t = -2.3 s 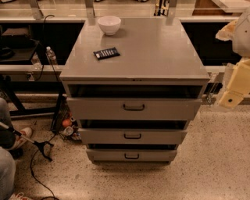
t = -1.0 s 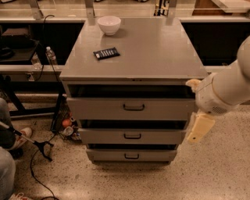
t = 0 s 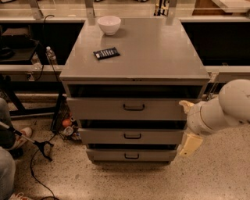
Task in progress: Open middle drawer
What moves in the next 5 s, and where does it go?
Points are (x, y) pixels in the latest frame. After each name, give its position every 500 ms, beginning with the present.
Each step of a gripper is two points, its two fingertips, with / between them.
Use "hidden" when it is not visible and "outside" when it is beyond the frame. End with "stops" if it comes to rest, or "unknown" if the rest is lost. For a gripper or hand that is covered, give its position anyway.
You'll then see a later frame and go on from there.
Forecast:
gripper: (179, 103)/(181, 155) (178, 117)/(181, 165) (177, 131)/(182, 175) (173, 132)/(178, 175) (170, 134)/(174, 174) (165, 133)/(168, 171) (162, 126)/(163, 163) (161, 124)/(161, 159) (159, 125)/(159, 155) (159, 126)/(157, 147) (159, 127)/(157, 140)

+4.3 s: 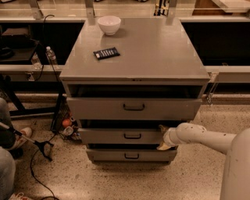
grey drawer with black handle: (132, 133) (132, 134) (132, 134) (132, 135) (132, 136) (132, 137) (132, 138) (132, 139) (132, 140) (132, 141) (132, 143)
gripper: (159, 126)/(157, 149) (159, 127)/(157, 142) (159, 128)/(158, 141) (159, 130)/(158, 143) (159, 132)/(158, 145) (160, 133)/(158, 146) (160, 136)/(158, 149) (160, 137)/(158, 150) (160, 140)/(159, 153) (160, 142)/(159, 155) (161, 145)/(160, 159)

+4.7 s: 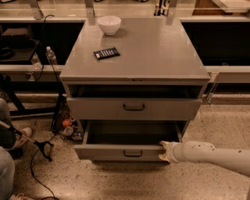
grey drawer with black handle: (132, 141) (132, 143) (132, 145) (132, 146) (132, 147) stops
gripper: (160, 143)/(159, 156) (161, 147)/(160, 160) (162, 150)/(161, 165) (163, 154)/(162, 168) (164, 155)/(162, 169) (164, 157)/(162, 171) (164, 157)/(162, 171) (164, 157)/(162, 171) (164, 157)/(163, 171) (167, 153)/(166, 182) (170, 150)/(169, 192)

